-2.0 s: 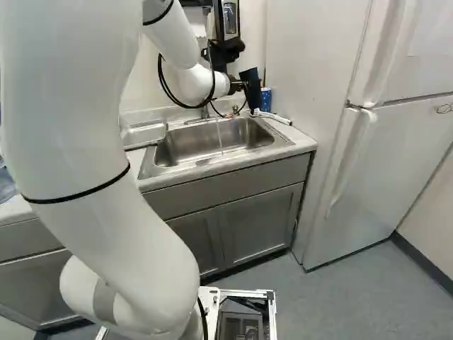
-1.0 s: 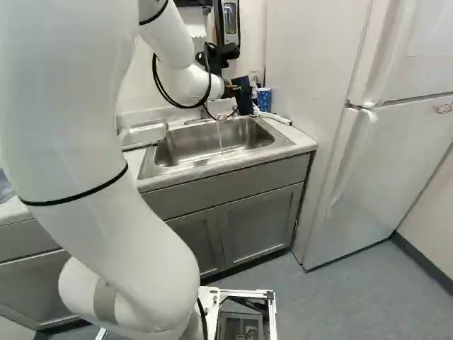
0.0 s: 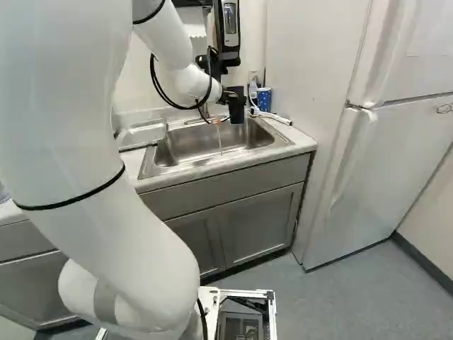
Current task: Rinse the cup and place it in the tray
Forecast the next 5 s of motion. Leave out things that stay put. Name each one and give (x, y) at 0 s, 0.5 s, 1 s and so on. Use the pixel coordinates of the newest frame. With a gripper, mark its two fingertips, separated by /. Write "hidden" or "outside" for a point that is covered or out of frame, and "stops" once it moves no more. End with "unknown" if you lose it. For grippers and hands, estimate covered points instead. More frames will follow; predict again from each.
dark blue cup: (236, 105) (239, 106) (239, 106) (240, 106) (240, 110) (241, 115) (240, 115) (237, 116) (236, 123) (233, 129) (228, 127)
black robot gripper: (246, 101)/(229, 98) (248, 103)/(232, 100) (248, 103)/(232, 100) (250, 102)/(234, 99) (251, 107)/(234, 104) (251, 112)/(234, 109) (251, 112)/(234, 109) (247, 112)/(231, 110) (245, 119)/(230, 117) (242, 125)/(227, 122) (236, 124)/(221, 121)

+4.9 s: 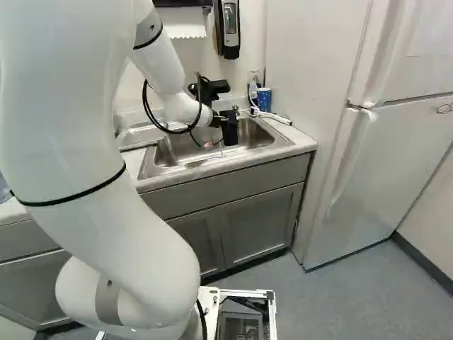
dark blue cup: (229, 127) (223, 127) (217, 127) stops
black robot gripper: (238, 124)/(222, 121) (231, 124)/(216, 121) (225, 123)/(210, 120) stops

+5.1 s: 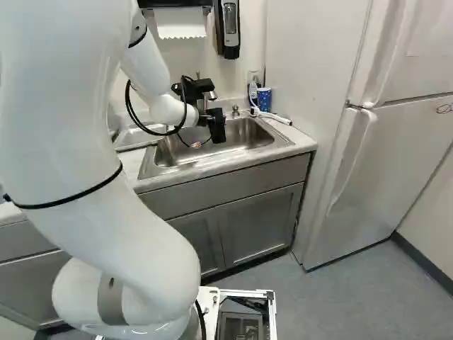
dark blue cup: (217, 125) (217, 125) (217, 125) (217, 125) (215, 124) (208, 125) (201, 125) (194, 125) (190, 125) (188, 125) (186, 126)
black robot gripper: (224, 121)/(210, 119) (224, 121)/(210, 119) (224, 121)/(210, 119) (225, 121)/(210, 118) (222, 120)/(207, 118) (216, 120)/(200, 119) (209, 121)/(193, 119) (201, 121)/(185, 120) (197, 120)/(181, 120) stops

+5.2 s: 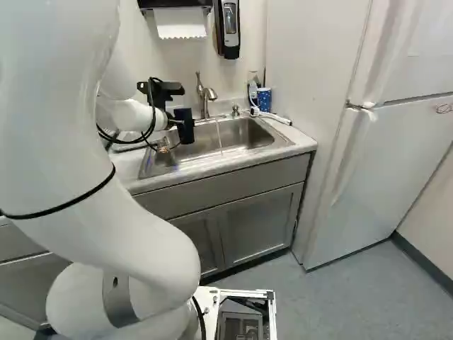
dark blue cup: (185, 126) (184, 124) (182, 120) (181, 117) (179, 114) (177, 112) (176, 111) (175, 110) (174, 109) stops
black robot gripper: (193, 123)/(177, 119) (192, 124)/(176, 117) (191, 122)/(176, 112) (188, 121)/(176, 108) (185, 120)/(176, 104) (181, 119)/(176, 102) (178, 119)/(176, 100) (175, 118)/(177, 100) (171, 117)/(178, 99) (168, 115)/(180, 100) (167, 114)/(180, 101)

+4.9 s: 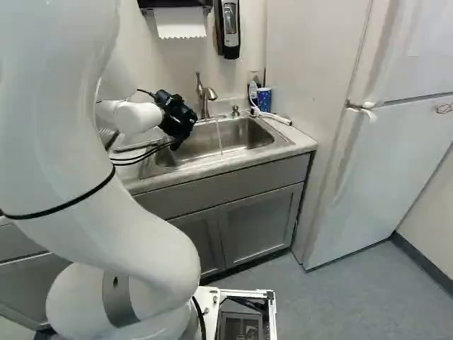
black robot gripper: (167, 114)/(180, 101) (167, 114)/(180, 101) (169, 115)/(179, 100) (172, 116)/(177, 99) (176, 118)/(175, 98) (180, 118)/(173, 99) (183, 116)/(172, 100) (185, 115)/(171, 102) (186, 114)/(169, 103) (186, 111)/(168, 105) (182, 109)/(164, 105)

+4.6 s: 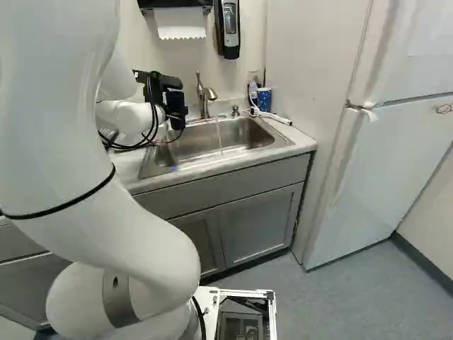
dark blue cup: (176, 110) (171, 109) (166, 107) (159, 106) (148, 107) (147, 112) (147, 116) (147, 119) stops
black robot gripper: (186, 110)/(168, 106) (181, 108)/(163, 104) (176, 106)/(157, 103) (169, 105)/(150, 103) (159, 105)/(139, 104) (158, 109)/(138, 108) (157, 112)/(138, 112) (158, 114)/(137, 114) (159, 113)/(135, 113) (161, 111)/(133, 111) (160, 105)/(131, 106)

